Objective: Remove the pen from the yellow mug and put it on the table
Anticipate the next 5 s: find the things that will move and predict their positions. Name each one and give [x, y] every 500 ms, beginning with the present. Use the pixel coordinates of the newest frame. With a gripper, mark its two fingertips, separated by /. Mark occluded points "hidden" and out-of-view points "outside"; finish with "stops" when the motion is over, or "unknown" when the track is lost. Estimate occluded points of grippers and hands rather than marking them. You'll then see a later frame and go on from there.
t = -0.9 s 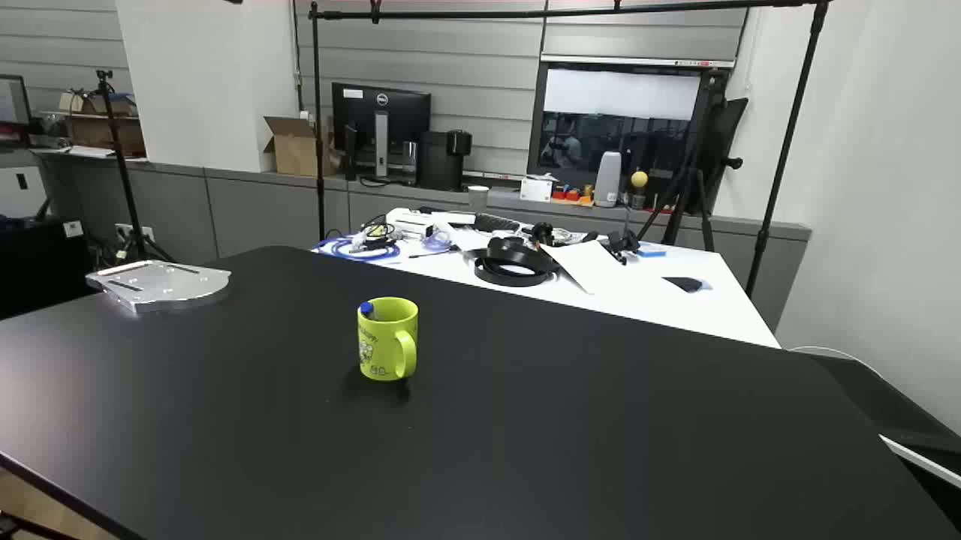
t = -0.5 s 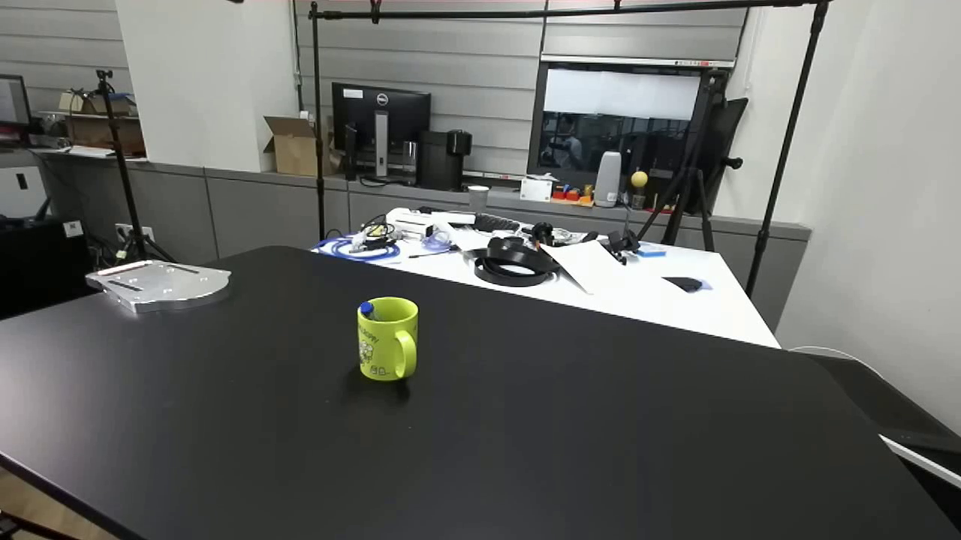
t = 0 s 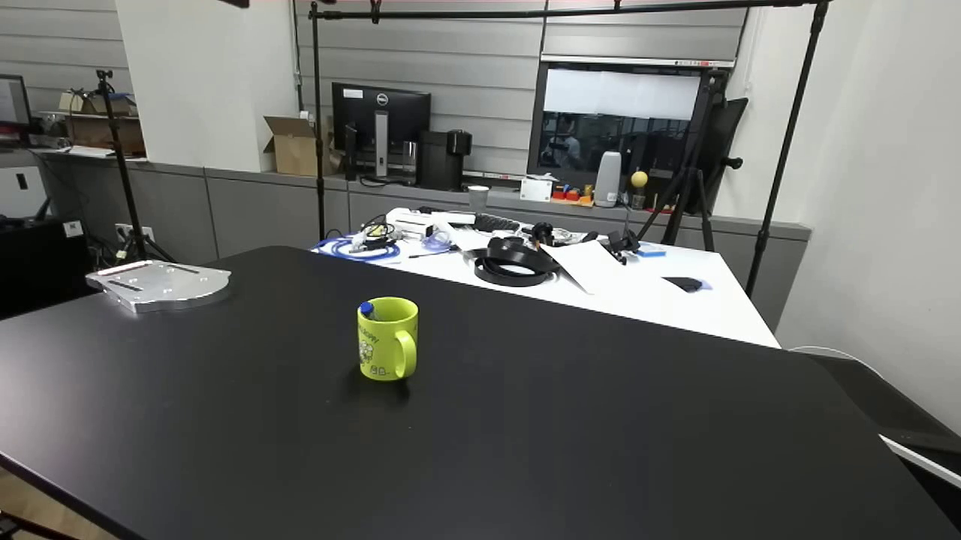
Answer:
blue-capped marker pen: [384, 336] [384, 336] [384, 336] [384, 336] [384, 336] [385, 336] [385, 337] [386, 334] [394, 286] [404, 240] [444, 241]
black two-finger robot gripper: outside [341, 147]/[419, 139] [335, 196]/[411, 190] [329, 246]/[402, 243] [331, 274]/[402, 272] [335, 297]/[399, 297] [350, 306]/[390, 306] [365, 312]/[382, 312] [374, 262]/[391, 261] [384, 216]/[402, 214] [423, 218]/[443, 217]

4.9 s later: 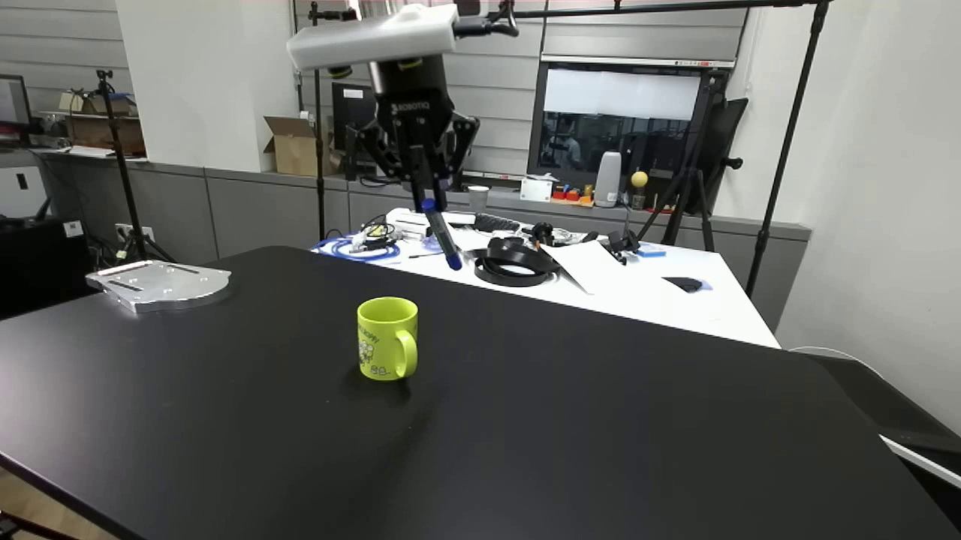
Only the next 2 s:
blue-capped marker pen: [441, 235] [457, 278] [458, 312] [467, 340] [477, 367]
black two-finger robot gripper: [420, 212]/[440, 210] [440, 261]/[460, 262] [444, 299]/[464, 301] [449, 324]/[480, 328] [453, 350]/[496, 354]

